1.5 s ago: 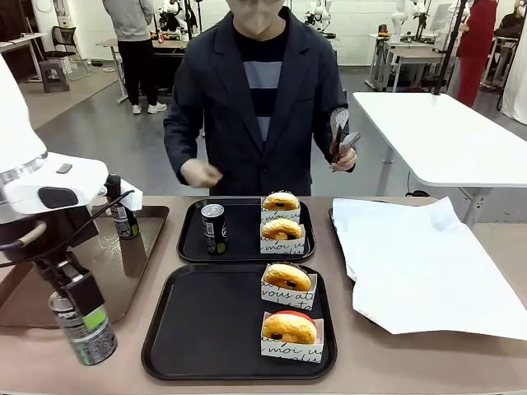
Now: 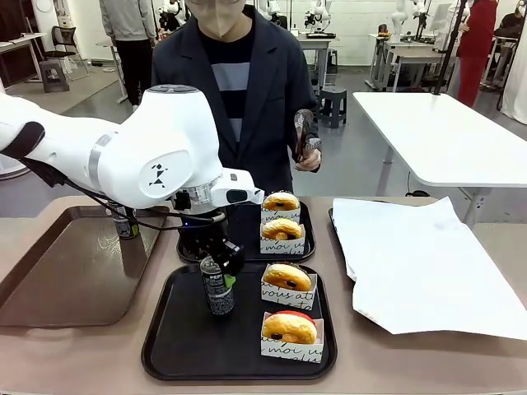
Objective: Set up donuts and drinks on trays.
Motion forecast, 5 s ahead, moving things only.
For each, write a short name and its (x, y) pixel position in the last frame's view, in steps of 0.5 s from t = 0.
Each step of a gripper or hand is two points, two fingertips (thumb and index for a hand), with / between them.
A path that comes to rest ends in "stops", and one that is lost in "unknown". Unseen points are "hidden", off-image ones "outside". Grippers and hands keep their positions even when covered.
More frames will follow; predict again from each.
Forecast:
hand on the right: (306, 151)/(300, 163) (324, 152)/(318, 166) stops
robot's left gripper: (230, 283)/(210, 272) (229, 284)/(210, 273) (233, 286)/(206, 270) (236, 282)/(204, 263) (230, 274)/(196, 256) (175, 262)/(133, 244) (175, 264)/(134, 245) (143, 246)/(103, 244) (52, 215)/(24, 238) outside outside

